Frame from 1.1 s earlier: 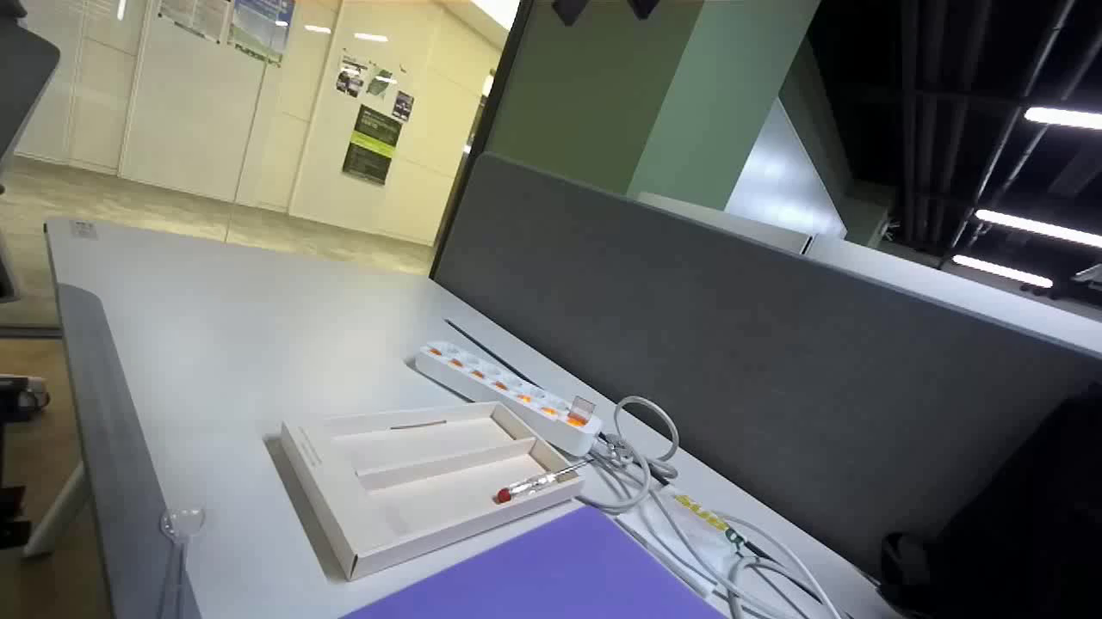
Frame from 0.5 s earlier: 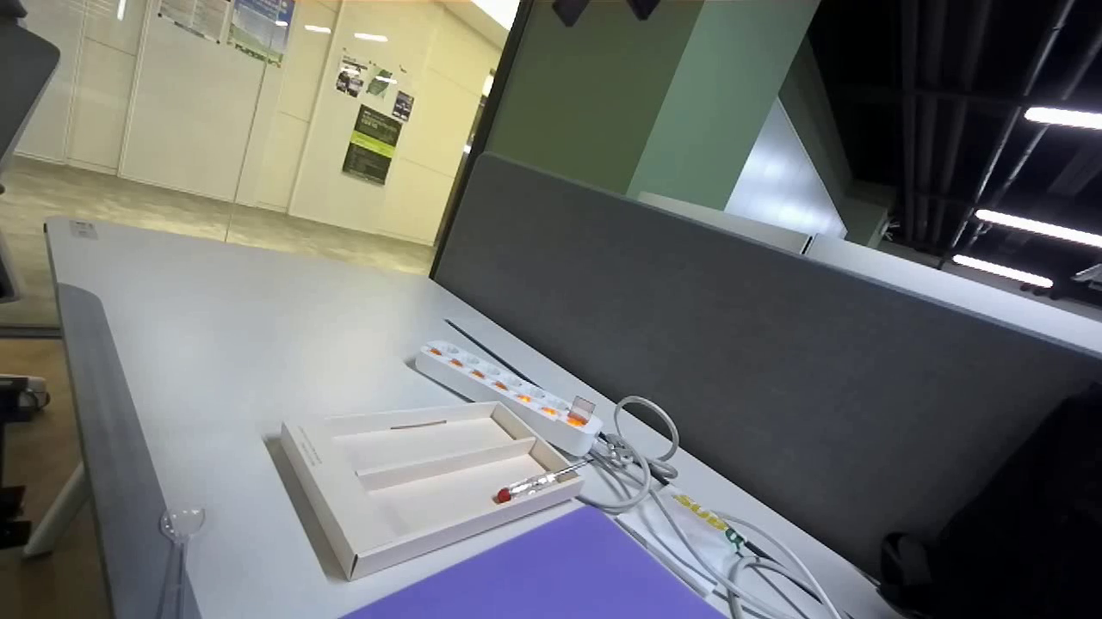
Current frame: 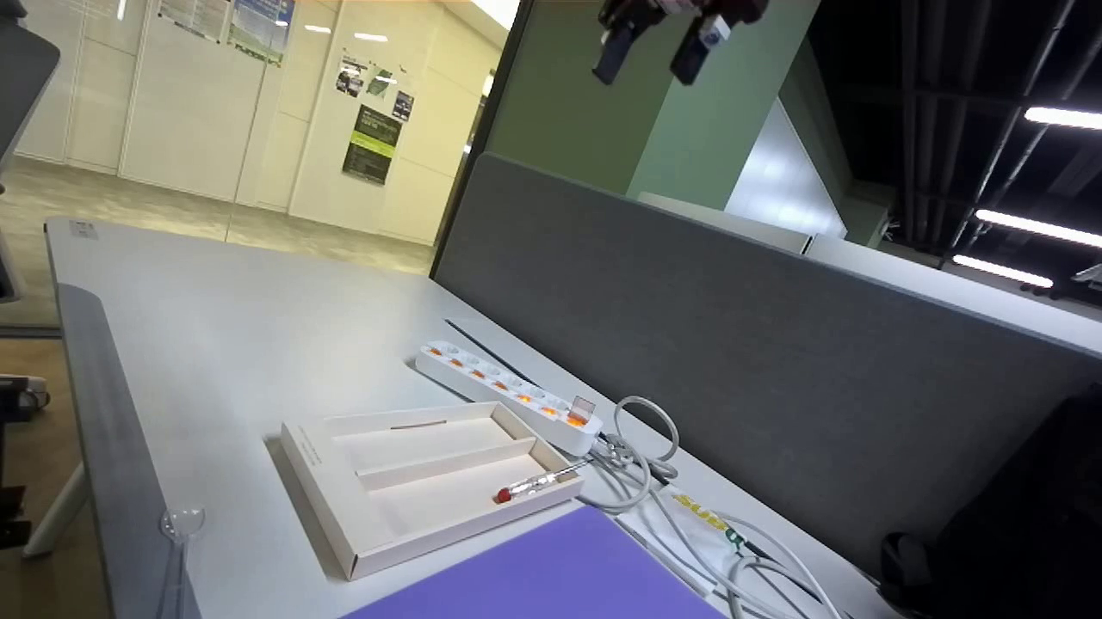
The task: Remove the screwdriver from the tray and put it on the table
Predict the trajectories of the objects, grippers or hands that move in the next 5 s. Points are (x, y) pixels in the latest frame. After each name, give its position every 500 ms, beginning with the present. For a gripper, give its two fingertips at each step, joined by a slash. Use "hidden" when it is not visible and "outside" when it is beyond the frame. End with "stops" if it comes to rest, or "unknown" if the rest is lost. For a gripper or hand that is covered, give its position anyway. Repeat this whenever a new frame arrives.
gripper: (681, 80)/(607, 80) (700, 228)/(634, 209) (652, 332)/(601, 300) (654, 337)/(603, 304) (639, 390)/(590, 349) (622, 437)/(571, 393) (621, 459)/(569, 416) (625, 475)/(571, 434) (606, 481)/(571, 454) (589, 469)/(582, 464) (597, 459)/(594, 457)

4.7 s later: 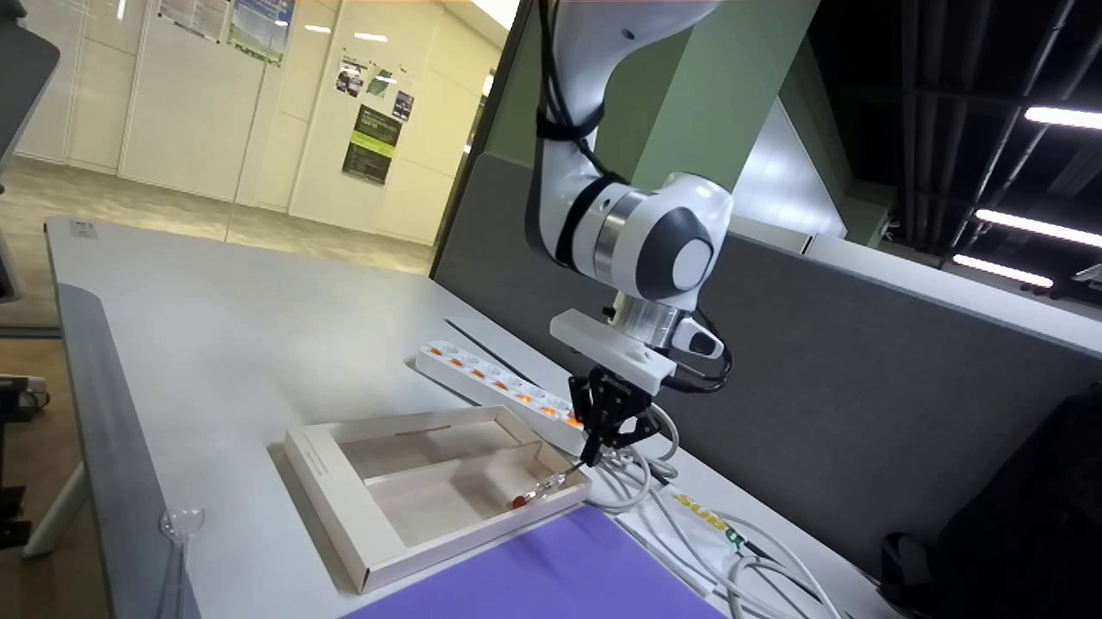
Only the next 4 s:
screwdriver with clear handle and red cap: (548, 485) (564, 459) (591, 433) (599, 480) (581, 532) (555, 575) (534, 608) stops
gripper: (591, 464)/(588, 462) (604, 446)/(601, 444) (639, 408)/(636, 406) (661, 461)/(657, 458) (652, 535)/(648, 531) (634, 580)/(630, 575) (610, 613)/(607, 608) outside/(601, 606) (643, 611)/(610, 553)

